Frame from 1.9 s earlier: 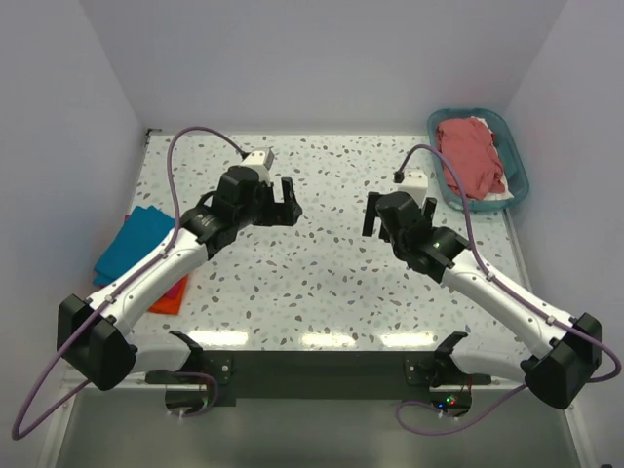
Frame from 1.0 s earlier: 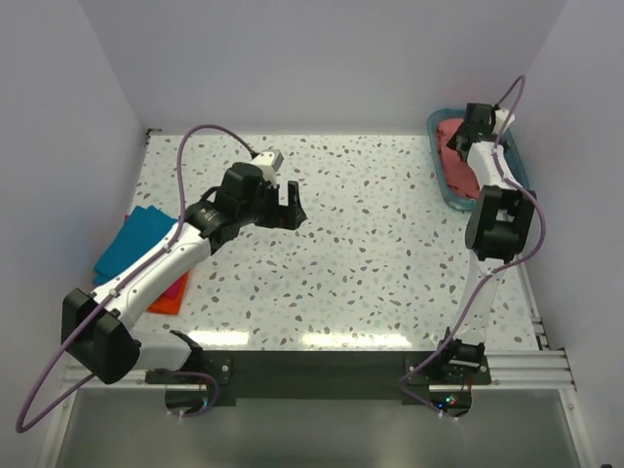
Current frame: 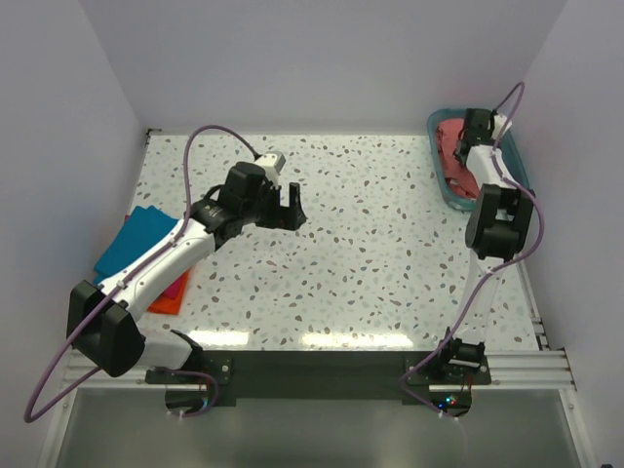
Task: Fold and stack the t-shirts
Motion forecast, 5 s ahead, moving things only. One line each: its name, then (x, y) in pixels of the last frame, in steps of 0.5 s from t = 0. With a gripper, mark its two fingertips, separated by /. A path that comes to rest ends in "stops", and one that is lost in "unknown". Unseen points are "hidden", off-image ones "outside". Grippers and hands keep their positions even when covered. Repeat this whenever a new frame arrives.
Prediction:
salmon-red t-shirt: (470, 158) (470, 143) (423, 166) (376, 191) (371, 193) (371, 193) (371, 193) (363, 194) (348, 200) (335, 195) (330, 121)
robot's left gripper: (274, 214)/(304, 218) (275, 211)/(305, 217) (261, 204)/(293, 206) (269, 220)/(299, 219) (284, 231)/(307, 226) (288, 218)/(307, 213) (300, 220)/(303, 220) (288, 200)/(288, 200) (256, 161)/(256, 161) (226, 136)/(226, 136) (228, 36)/(228, 36)
robot's right gripper: (468, 159)/(468, 159) (471, 80)/(471, 80) (407, 61)/(407, 61) (412, 142)/(433, 155) (384, 206)/(402, 213) (375, 219)/(393, 224) (383, 223)/(384, 223) (393, 196)/(393, 196) (436, 158)/(436, 158) (442, 111)/(442, 111) (421, 29)/(421, 29)

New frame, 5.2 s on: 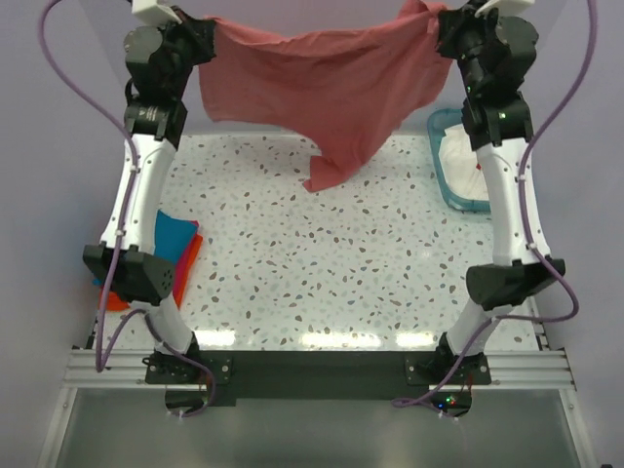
salmon-red t-shirt: (330, 85) (322, 157) (324, 219) (321, 203) (317, 184) (314, 166) (315, 190) (316, 190) (315, 185) stops
robot's left gripper: (212, 21)/(212, 21) (216, 161)/(216, 161) (212, 214)/(212, 214) (213, 37)/(213, 37) (197, 39)/(197, 39) (208, 174)/(208, 174) (218, 255)/(218, 255) (220, 205)/(220, 205) (224, 192)/(224, 192) (224, 192)/(224, 192) (214, 198)/(221, 191)
robot's right gripper: (444, 12)/(444, 12) (428, 163)/(428, 163) (430, 200)/(430, 200) (411, 36)/(411, 36) (442, 42)/(442, 42) (426, 175)/(426, 175) (417, 249)/(417, 249) (400, 197)/(400, 197) (395, 172)/(395, 172) (391, 158)/(391, 158) (383, 151)/(389, 153)

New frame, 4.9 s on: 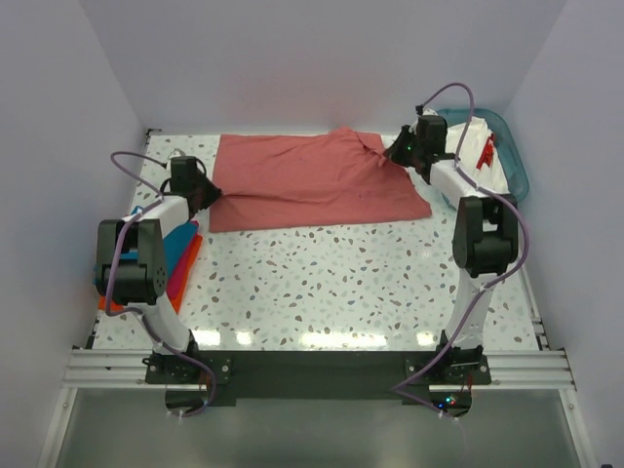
salmon-red t-shirt: (314, 182) (314, 182) (314, 182) (314, 182) (314, 182) (314, 182) (320, 185) (319, 181) (330, 106) (323, 108) (318, 199)
robot's left gripper: (216, 196)/(220, 192) (202, 206)/(216, 192) (209, 240)/(223, 228) (211, 237)/(225, 224) (218, 224)/(220, 223) (216, 219)/(216, 219) (185, 170)/(185, 170) (184, 112)/(184, 112) (203, 50)/(203, 50) (192, 104)/(192, 104) (213, 234)/(213, 234)
robot's right gripper: (386, 153)/(387, 154) (393, 159)/(415, 168) (415, 204)/(430, 212) (416, 209)/(429, 217) (418, 213)/(425, 217) (427, 207)/(427, 207) (462, 159)/(462, 159) (467, 102)/(467, 102) (456, 46)/(456, 46) (450, 114)/(450, 114) (421, 228)/(421, 228)

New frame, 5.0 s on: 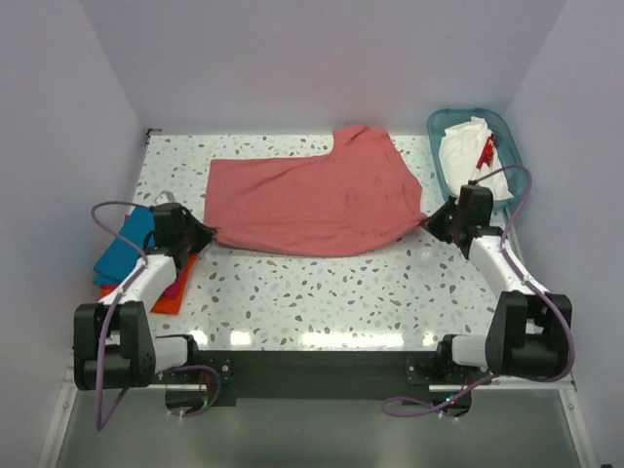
salmon-red t-shirt: (318, 198) (320, 214) (324, 223) (324, 227) (324, 227) (324, 227) (324, 227) (324, 227) (324, 226) (323, 216) (320, 221)
robot's left gripper: (213, 232)/(213, 232) (209, 270)/(209, 270) (206, 281)/(212, 274) (195, 215)/(209, 202) (207, 175)/(217, 169) (218, 179)/(228, 176) (215, 181)/(226, 177) (220, 179)/(221, 179) (220, 178)/(220, 178) (215, 162)/(215, 162) (208, 173)/(208, 173)
robot's right gripper: (422, 223)/(422, 223) (435, 257)/(435, 257) (442, 267)/(447, 273) (408, 206)/(429, 219) (381, 144)/(399, 148) (379, 146)/(395, 147) (378, 146)/(391, 147) (384, 145)/(384, 145) (386, 140)/(386, 140) (396, 116)/(396, 116) (403, 151)/(403, 151)

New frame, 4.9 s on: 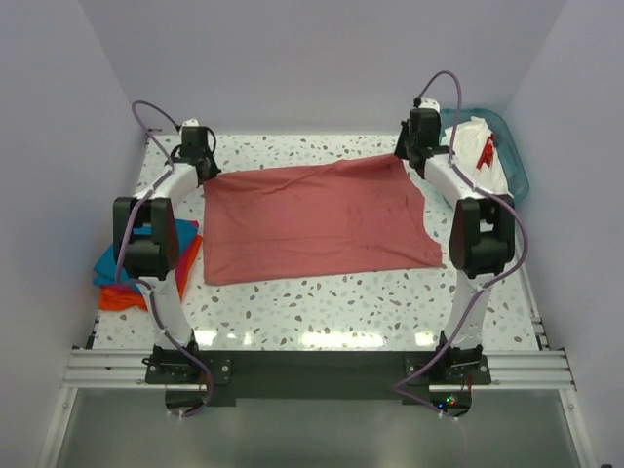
salmon-red t-shirt: (321, 220) (318, 229) (319, 236) (320, 241) stops
robot's left gripper: (209, 173)/(209, 173) (203, 184)/(203, 184) (203, 216)/(203, 216) (199, 253)/(216, 239) (218, 234)/(234, 223) (223, 235)/(239, 224) (224, 234)/(240, 223) (224, 234)/(240, 223) (226, 234)/(241, 224) stops
robot's right gripper: (402, 148)/(402, 148) (415, 167)/(415, 167) (420, 198)/(420, 198) (409, 232)/(428, 240) (375, 210)/(392, 214) (362, 215)/(374, 216) (371, 219)/(371, 219) (366, 247)/(366, 247) (376, 234)/(388, 235) (392, 233)/(408, 234) (404, 253)/(404, 253)

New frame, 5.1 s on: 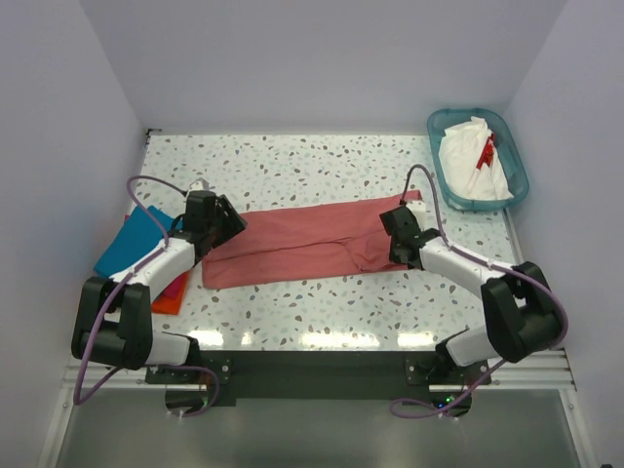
salmon-red t-shirt: (320, 241) (320, 241) (320, 241) (321, 230) (320, 232) (320, 232) (320, 232) (331, 235) (340, 239) stops
robot's left gripper: (229, 233)/(245, 223) (231, 234)/(248, 224) (243, 245)/(260, 239) (264, 260)/(275, 257) (297, 249)/(318, 246) (279, 247)/(298, 248) (273, 264)/(290, 266) (283, 270)/(299, 271) (323, 283)/(341, 282) (291, 279)/(311, 278) (281, 308)/(297, 308)
robot's right gripper: (402, 256)/(402, 256) (398, 246)/(406, 248) (395, 226)/(404, 229) (371, 175)/(382, 177) (340, 166)/(366, 166) (371, 164)/(391, 166) (388, 184)/(398, 186) (381, 180)/(393, 183) (353, 164)/(376, 167) (384, 173)/(406, 179) (381, 295)/(396, 300)

